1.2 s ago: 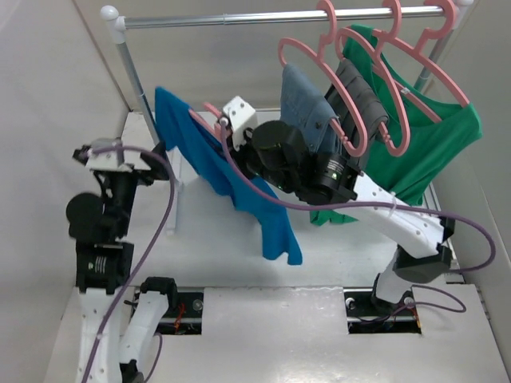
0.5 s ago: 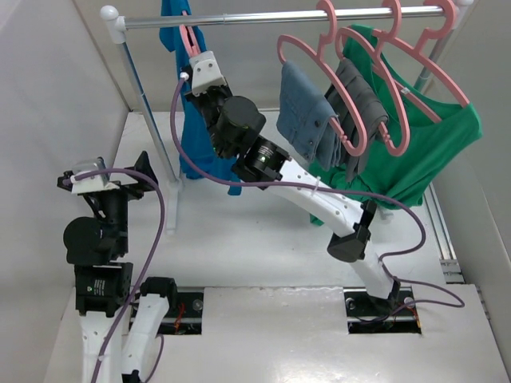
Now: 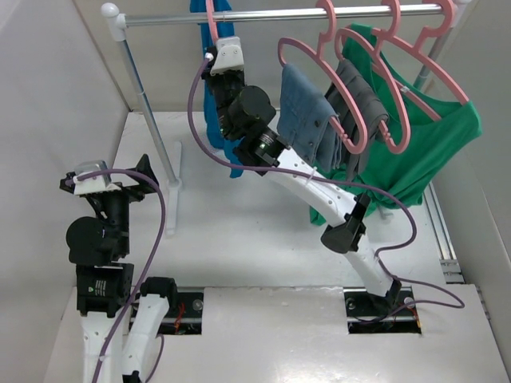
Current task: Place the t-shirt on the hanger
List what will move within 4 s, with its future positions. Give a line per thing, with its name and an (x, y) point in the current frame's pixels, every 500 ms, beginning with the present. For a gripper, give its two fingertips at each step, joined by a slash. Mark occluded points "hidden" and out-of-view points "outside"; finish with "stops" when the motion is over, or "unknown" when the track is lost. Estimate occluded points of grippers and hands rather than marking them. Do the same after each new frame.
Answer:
blue t-shirt: (220, 84) (216, 85) (211, 102) (219, 128) (222, 134) stops
pink plastic hanger: (215, 38) (214, 38) (204, 54) (208, 67) (212, 72) stops
robot's left gripper: (104, 159)/(146, 153) (104, 160)/(146, 154) (106, 162)/(147, 155) (107, 164)/(148, 157) (111, 163)/(152, 158) (123, 175)/(162, 174) (132, 189)/(168, 190) (138, 210)/(170, 213) (141, 211)/(173, 216)
robot's right gripper: (219, 48)/(221, 48) (220, 47)/(222, 47) (179, 72)/(205, 60) (180, 98)/(213, 74) (189, 113)/(221, 78) (245, 166)/(263, 136) (270, 217)/(288, 188) (306, 245)/(331, 231) (312, 242)/(339, 234)

